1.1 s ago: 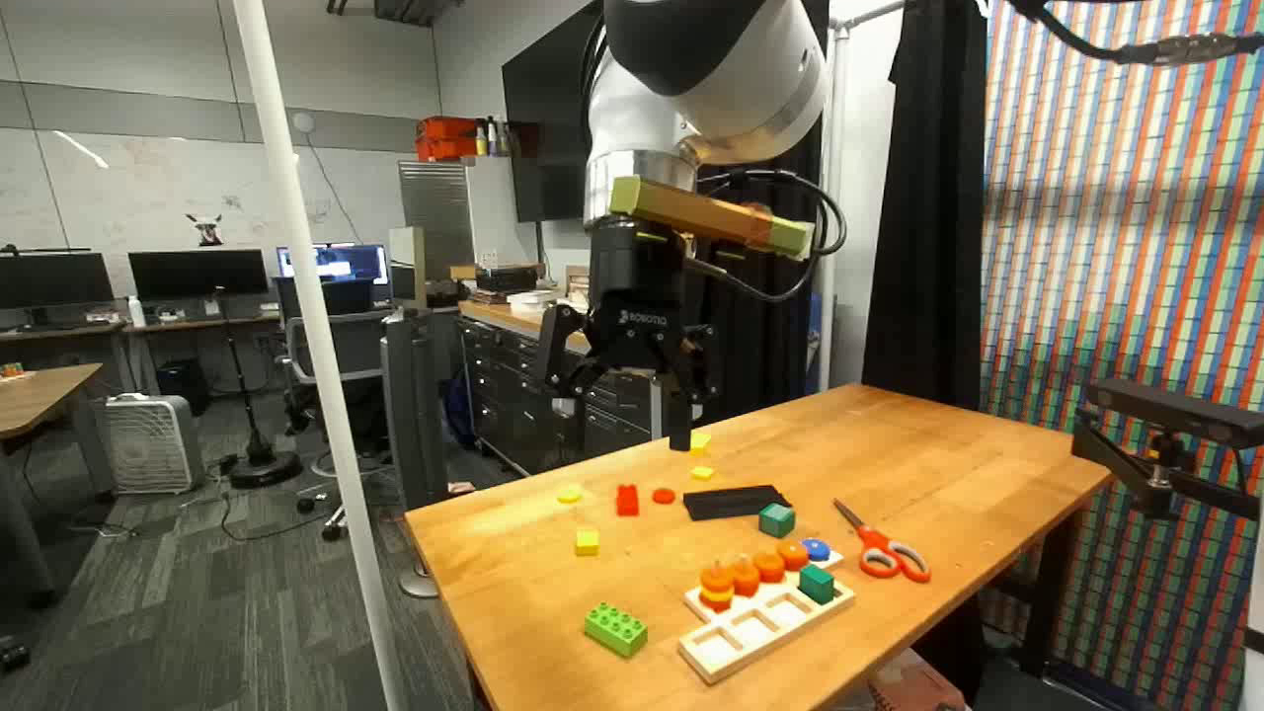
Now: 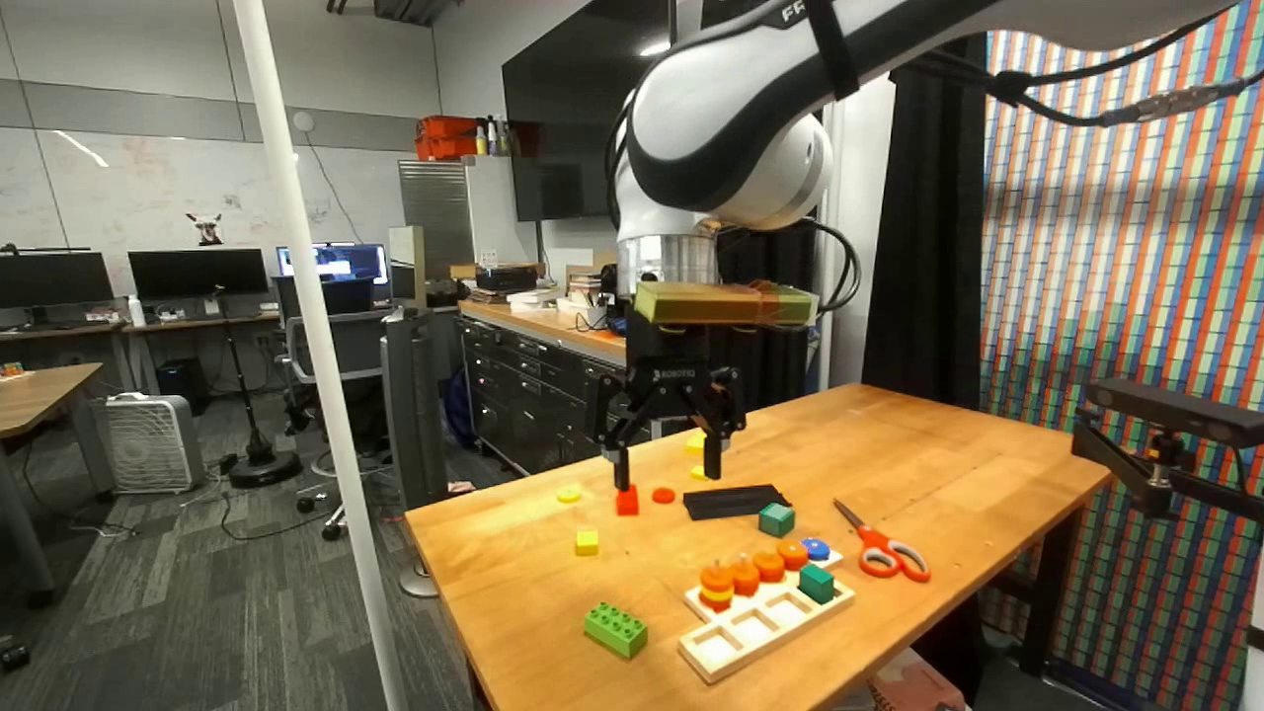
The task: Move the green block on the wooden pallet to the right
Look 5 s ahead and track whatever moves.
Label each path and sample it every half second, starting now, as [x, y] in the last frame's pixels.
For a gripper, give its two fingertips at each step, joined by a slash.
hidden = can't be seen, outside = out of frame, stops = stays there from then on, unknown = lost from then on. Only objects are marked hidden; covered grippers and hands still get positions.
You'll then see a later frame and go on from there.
dark green block: [816, 585] [816, 585] [816, 585] [816, 585] [816, 585] [816, 585] [816, 585] [816, 585] [810, 586] [805, 582] [792, 559]
gripper: [710, 478]/[627, 489] [760, 508]/[683, 509] [792, 531]/[716, 531] [832, 547]/[759, 553] [849, 559]/[778, 569] [849, 568]/[783, 578] [846, 572]/[784, 581] [841, 572]/[782, 581] [824, 582]/[799, 587] [816, 580]/[798, 584] [799, 555]/[780, 557]

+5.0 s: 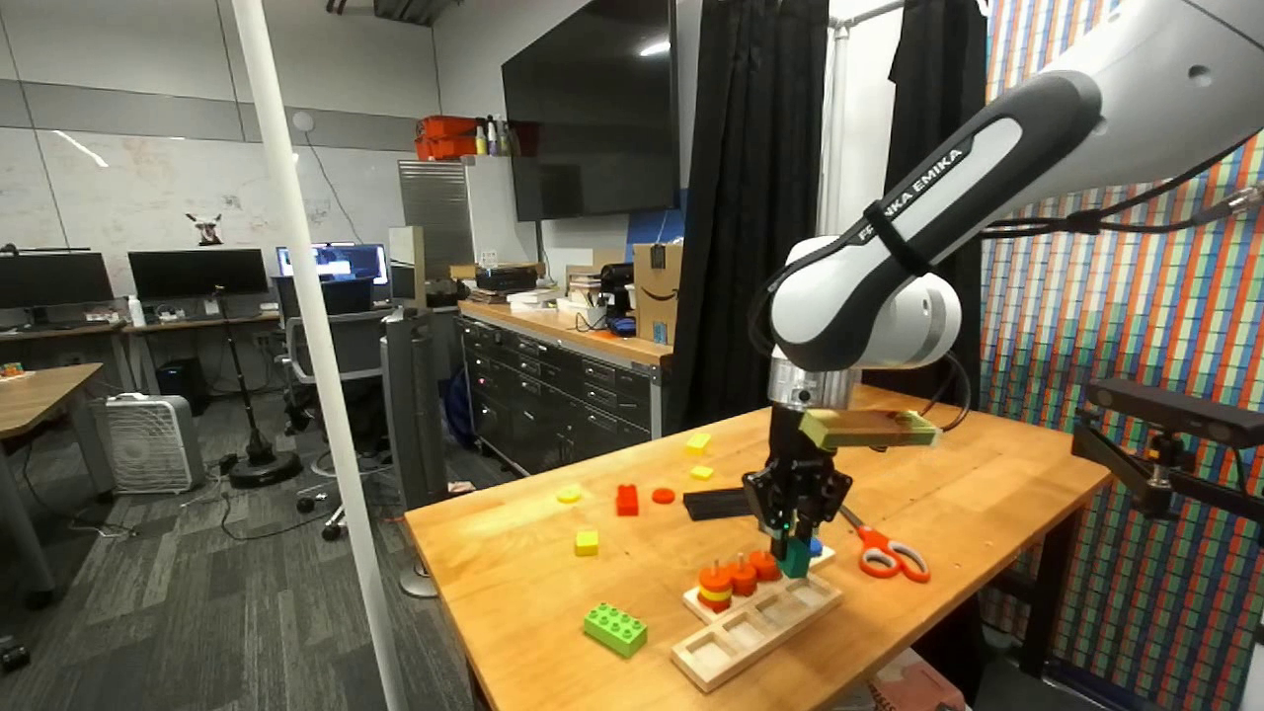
dark green block: [792, 559] [801, 497] [841, 462] [873, 455] [881, 475] [893, 496] [900, 506] [897, 524] stops
gripper: [799, 555]/[780, 557] [810, 496]/[789, 493] [851, 464]/[831, 457] [888, 460]/[869, 449] [894, 485]/[878, 472] [905, 505]/[892, 492] [914, 514]/[903, 502] [910, 531]/[899, 520] [911, 531]/[884, 506] [879, 475]/[832, 443] [843, 410]/[769, 387]

